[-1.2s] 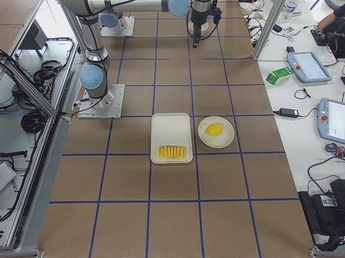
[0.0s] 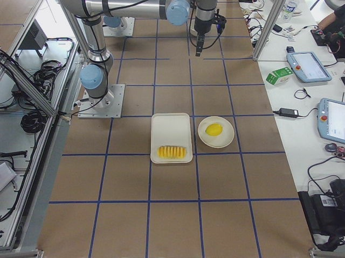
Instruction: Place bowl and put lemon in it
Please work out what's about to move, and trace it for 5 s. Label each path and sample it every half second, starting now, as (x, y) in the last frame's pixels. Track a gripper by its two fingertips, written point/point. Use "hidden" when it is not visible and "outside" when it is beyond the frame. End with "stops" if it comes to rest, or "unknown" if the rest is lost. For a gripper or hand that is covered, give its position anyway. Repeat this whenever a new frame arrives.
white bowl: (198, 27) (198, 27) (198, 27) (198, 27) (198, 27) (198, 27) (196, 27) (192, 36) (192, 48) hidden hidden
yellow lemon: (214, 130) (214, 130) (214, 130) (214, 130) (214, 130) (214, 130) (213, 131) (212, 128) (212, 114) (209, 89) (203, 69)
right gripper: (197, 56)/(197, 50) (206, 80)/(206, 73) (215, 104)/(214, 96) (219, 117)/(218, 109) (221, 128)/(220, 119) (222, 136)/(220, 127) (219, 136)/(218, 128) (219, 133)/(218, 126) (218, 119)/(217, 112) (214, 94)/(214, 87) (208, 74)/(207, 68)
left gripper: outside outside (199, 24)/(199, 20) (199, 25)/(199, 21) (198, 25)/(198, 22) (197, 25)/(197, 22) (195, 25)/(195, 23) (192, 33)/(192, 31) (191, 46)/(191, 44) (190, 48)/(190, 46) outside

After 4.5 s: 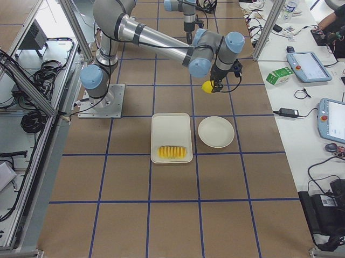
yellow lemon: (209, 87) (202, 68) (196, 50) (195, 48) (194, 46) (192, 47) (190, 50) stops
right gripper: (214, 92)/(213, 85) (207, 73)/(206, 66) (200, 55)/(200, 49) (198, 52)/(198, 47) (196, 50)/(195, 45) (193, 51)/(193, 46) (191, 53)/(191, 48) (192, 54)/(192, 48) (194, 52)/(194, 46) (194, 54)/(194, 47) (194, 55)/(193, 48)

